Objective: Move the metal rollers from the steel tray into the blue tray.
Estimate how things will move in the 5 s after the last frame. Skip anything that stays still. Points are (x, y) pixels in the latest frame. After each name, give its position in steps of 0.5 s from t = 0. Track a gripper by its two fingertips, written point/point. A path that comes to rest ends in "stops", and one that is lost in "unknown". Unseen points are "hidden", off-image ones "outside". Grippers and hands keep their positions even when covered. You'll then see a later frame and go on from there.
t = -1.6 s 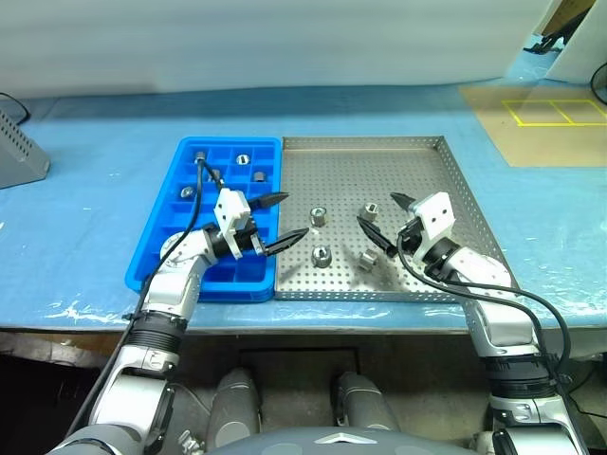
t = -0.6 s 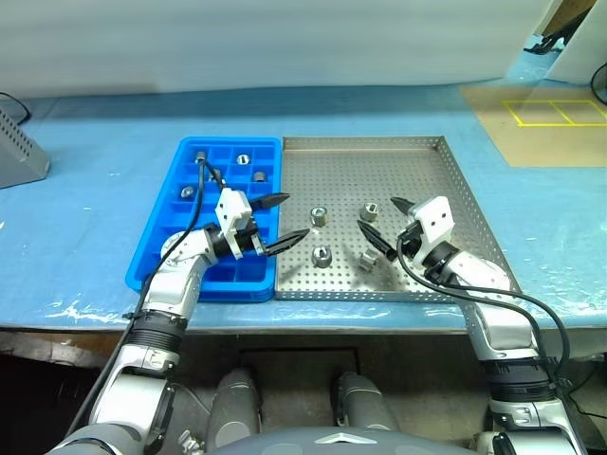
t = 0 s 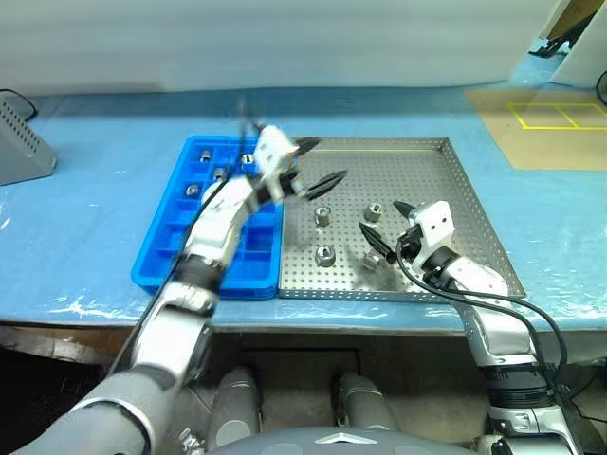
metal roller: (322, 216) (315, 216) (309, 216) (310, 203) (308, 156) (249, 170) (208, 196) (187, 214) hidden (164, 238) (160, 240)
metal roller: (325, 255) (318, 254) (313, 254) (313, 255) (317, 254) (328, 254) (339, 254) (340, 254) (335, 255) (318, 252) (314, 251)
metal roller: (371, 260) (363, 259) (357, 258) (357, 259) (361, 259) (367, 258) hidden hidden hidden (361, 257) (358, 256)
metal roller: hidden hidden (397, 239) (397, 239) (399, 239) hidden (434, 249) (436, 249) (430, 246) (403, 238) (399, 236)
metal roller: (373, 211) (365, 210) (359, 209) (359, 208) (363, 208) (377, 211) (391, 214) (393, 214) hidden (365, 206) (361, 206)
metal roller: hidden hidden (410, 204) (410, 204) (416, 204) (433, 210) (446, 216) (448, 217) (442, 215) (417, 204) (412, 203)
perforated steel tray: (384, 216) (376, 214) (369, 212) (369, 212) (374, 212) (389, 216) (404, 219) (405, 220) (399, 218) (375, 211) (370, 209)
left gripper: (321, 139)/(347, 172) (321, 178)/(338, 194) (318, 209)/(328, 214) (313, 197)/(320, 210) (313, 149)/(326, 157) (248, 160)/(264, 167) (202, 188)/(220, 191) (184, 198)/(206, 198) (220, 158)/(261, 164) (315, 169)/(338, 194) (326, 224)/(330, 259)
right gripper: (359, 223)/(393, 202) (355, 230)/(389, 210) (351, 236)/(387, 217) (352, 236)/(387, 217) (344, 231)/(377, 210) (317, 229)/(345, 203) (302, 239)/(327, 210) (304, 239)/(328, 210) (319, 235)/(347, 208) (351, 240)/(383, 220) (357, 243)/(392, 225)

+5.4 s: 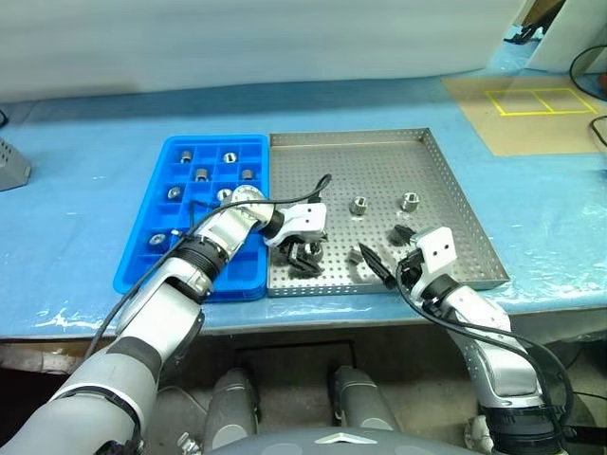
metal roller: (157, 241) (156, 242) (156, 242) hidden hidden hidden (176, 229) (153, 243) (146, 247) (142, 251) (140, 252)
metal roller: (312, 250) (311, 245) (329, 189) (255, 172) (221, 185) (224, 201) hidden (190, 215) (183, 219) (179, 222) (176, 223)
metal roller: (356, 255) (356, 254) (356, 255) hidden hidden hidden hidden (355, 251) (347, 252) (343, 254) (340, 257)
metal roller: (397, 235) (397, 234) (398, 234) (423, 242) (436, 248) (435, 248) (423, 242) (397, 231) (391, 229) (385, 228) (384, 228)
metal roller: (358, 205) (358, 205) (358, 205) hidden (394, 213) (392, 213) (384, 209) hidden hidden hidden hidden
metal roller: (410, 202) (408, 202) (409, 202) (433, 211) (447, 216) (447, 216) (433, 210) (405, 200) (397, 197) (392, 197) (391, 196)
perforated steel tray: (368, 209) (367, 209) (367, 209) (391, 215) (406, 218) (405, 218) (391, 214) (364, 208) (357, 208) (351, 208) (350, 208)
left gripper: (325, 238)/(322, 272) (323, 239)/(324, 255) (344, 181)/(345, 196) (258, 160)/(269, 166) (214, 173)/(233, 174) (230, 179)/(253, 183) (314, 158)/(332, 174) (370, 207)/(378, 229) (369, 229)/(375, 253) (362, 243)/(365, 248) (361, 240)/(364, 256)
right gripper: (358, 243)/(395, 226) (360, 245)/(396, 227) (358, 241)/(394, 224) (324, 235)/(352, 212) (303, 233)/(327, 208) (303, 232)/(327, 208) (322, 234)/(351, 212) (345, 256)/(380, 235) (352, 260)/(388, 240) (364, 259)/(401, 239) (365, 260)/(402, 237)

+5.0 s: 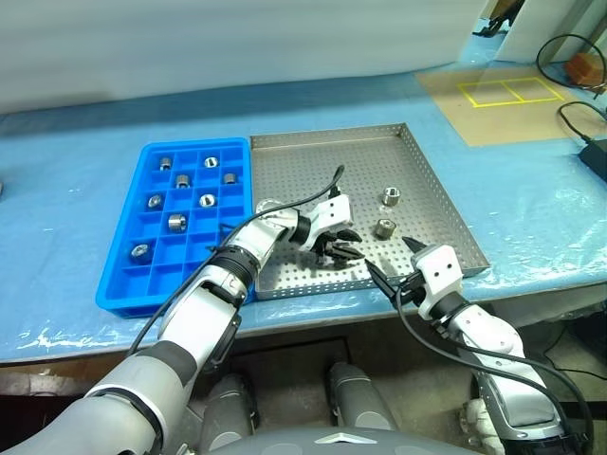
metal roller: (140, 252) (129, 259) (123, 263) (119, 265) (119, 265) (119, 265) hidden hidden hidden hidden hidden
metal roller: (176, 223) (165, 227) (160, 230) (156, 232) (156, 232) (156, 232) hidden hidden (225, 199) (229, 198) hidden
metal roller: (340, 257) (332, 259) (330, 253) (326, 253) (329, 256) (343, 192) (267, 176) (238, 196) (210, 222) hidden hidden
metal roller: (384, 228) (374, 226) (370, 225) (366, 224) (366, 224) (366, 225) (420, 230) (427, 233) (432, 231) (429, 232) (424, 228)
metal roller: hidden hidden hidden hidden (324, 200) hidden (376, 194) (389, 193) (391, 196) (396, 198) (390, 196)
metal roller: (391, 196) (378, 193) (375, 192) (370, 191) (370, 191) (371, 191) (432, 199) (447, 202) (445, 201) (448, 202) (440, 199)
perforated steel tray: (350, 208) (338, 207) (334, 207) (329, 206) (329, 206) (330, 206) (387, 198) (402, 200) (404, 200) (408, 201) (400, 199)
left gripper: (361, 240)/(364, 256) (358, 246)/(358, 263) (359, 217)/(356, 241) (342, 236)/(328, 272) (339, 249)/(331, 274) (349, 181)/(355, 200) (268, 166)/(282, 180) (232, 188)/(253, 197) (202, 215)/(225, 221) (193, 218)/(238, 225) (235, 185)/(274, 201)
right gripper: (365, 260)/(402, 237) (335, 276)/(369, 249) (332, 277)/(365, 249) (328, 277)/(361, 249) (328, 277)/(361, 249) (317, 282)/(347, 250) (291, 275)/(313, 242) (276, 290)/(290, 249) (271, 281)/(285, 231) (287, 250)/(306, 209) (335, 215)/(363, 189)

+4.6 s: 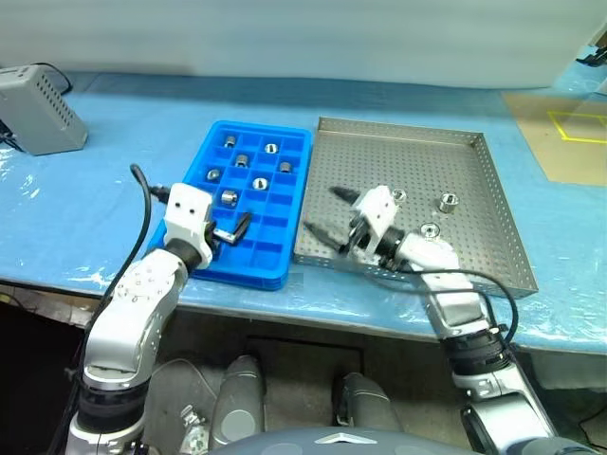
metal roller: hidden hidden (173, 225) (174, 224) (172, 225) hidden (193, 213) (199, 212) (196, 212) (197, 211) hidden
metal roller: hidden hidden hidden hidden hidden hidden (211, 246) (218, 243) (216, 245) (215, 244) (222, 241)
metal roller: (430, 232) (422, 227) (415, 223) (413, 222) (404, 206) (351, 146) (283, 168) (259, 198) (255, 204) (247, 214) (253, 221)
metal roller: (397, 197) (388, 195) (378, 193) (376, 192) (373, 192) (371, 192) hidden (404, 200) (401, 199) (401, 199) (407, 201)
metal roller: (448, 202) (439, 198) (430, 194) (426, 193) (424, 193) (428, 195) (454, 204) (459, 208) (456, 207) (456, 207) (461, 209)
perforated steel tray: (408, 201) (398, 199) (389, 196) (385, 195) (383, 195) (386, 196) (409, 202) (415, 204) (413, 203) (413, 203) (418, 205)
left gripper: (207, 202)/(249, 213) (242, 180)/(281, 198) (278, 158)/(312, 182) (293, 150)/(325, 177) (288, 152)/(319, 179) (250, 168)/(282, 193) (202, 201)/(238, 225) (196, 215)/(231, 240) (218, 216)/(254, 244) (204, 185)/(247, 212) (233, 185)/(272, 209)
right gripper: (303, 223)/(330, 189) (343, 213)/(371, 189) (383, 204)/(412, 190) (396, 217)/(420, 204) (388, 208)/(406, 198) (332, 149)/(350, 136) (268, 175)/(281, 158) (246, 208)/(257, 190) (241, 212)/(253, 195) (235, 224)/(243, 205) (245, 199)/(263, 178)

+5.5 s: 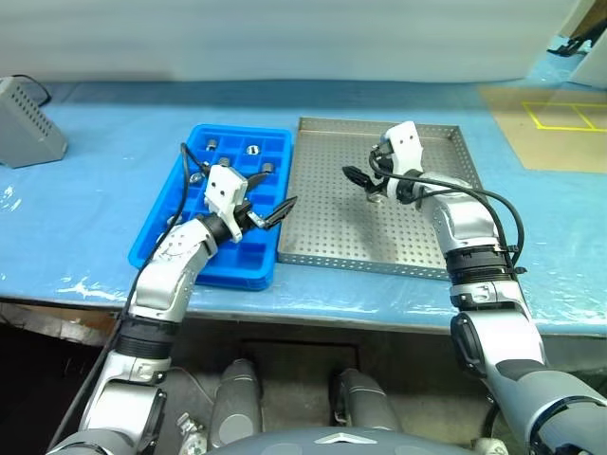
metal roller: (174, 221) (169, 223) (170, 223) (171, 222) hidden hidden hidden (181, 216) (158, 227) (160, 226) (178, 218)
metal roller: hidden (207, 201) (208, 201) hidden (227, 195) (230, 194) (230, 193) hidden (196, 204) (198, 203) (216, 198)
metal roller: (376, 193) (369, 193) (368, 193) (317, 154) (265, 177) (272, 193) (278, 202) (271, 205) hidden hidden hidden
metal roller: hidden hidden (422, 191) hidden (446, 202) (451, 203) (451, 203) hidden hidden hidden hidden
perforated steel tray: (387, 194) (379, 193) (379, 192) (382, 192) (404, 199) (407, 200) (407, 199) (394, 196) (367, 190) (369, 190) (390, 195)
left gripper: (268, 173)/(297, 197) (278, 167)/(308, 191) (285, 162)/(315, 186) (260, 172)/(290, 194) (214, 186)/(252, 206) (214, 186)/(251, 206) (225, 183)/(262, 204) (271, 171)/(301, 195) (298, 168)/(327, 194) (295, 171)/(322, 195) (262, 185)/(293, 209)
right gripper: (342, 169)/(372, 156) (352, 181)/(374, 168) (354, 193)/(371, 181) (304, 158)/(326, 148) (254, 184)/(272, 171) (265, 199)/(279, 180) (286, 197)/(304, 176) (351, 173)/(380, 162) (395, 173)/(421, 164) (394, 177)/(414, 171) (341, 189)/(355, 177)

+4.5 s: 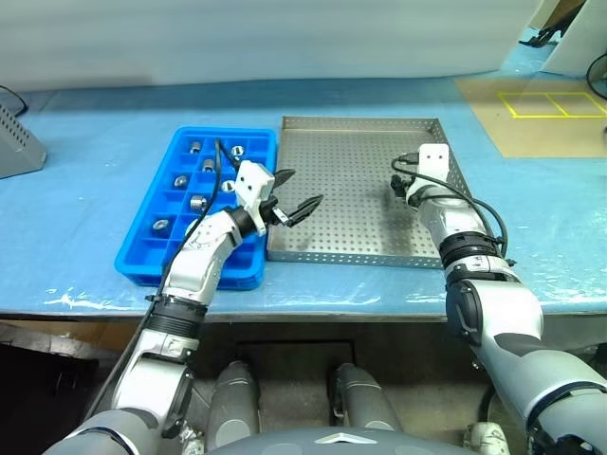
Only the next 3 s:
metal roller: (160, 226) (178, 218) (196, 210) (210, 205) hidden hidden (184, 214)
metal roller: (198, 203) (216, 198) (233, 193) (245, 189) (240, 190) (234, 192) hidden
metal roller: hidden hidden hidden (259, 216) (254, 217) (249, 218) (240, 222)
metal roller: hidden hidden hidden (292, 200) (287, 201) (281, 201) (269, 204)
metal roller: hidden hidden hidden (275, 210) (272, 225) (269, 240) (261, 249)
perforated steel tray: (369, 190) (390, 195) (411, 201) (425, 204) (418, 202) (412, 200) (397, 195)
left gripper: (295, 171)/(322, 195) (262, 185)/(293, 209) (229, 199)/(263, 222) (212, 205)/(248, 228) (230, 198)/(263, 222) (247, 190)/(277, 216) (260, 187)/(286, 211)
right gripper: (394, 177)/(414, 171) (341, 189)/(355, 177) (289, 201)/(296, 184) (263, 219)/(266, 198) (288, 204)/(296, 182) (312, 189)/(327, 166) (340, 176)/(360, 154)

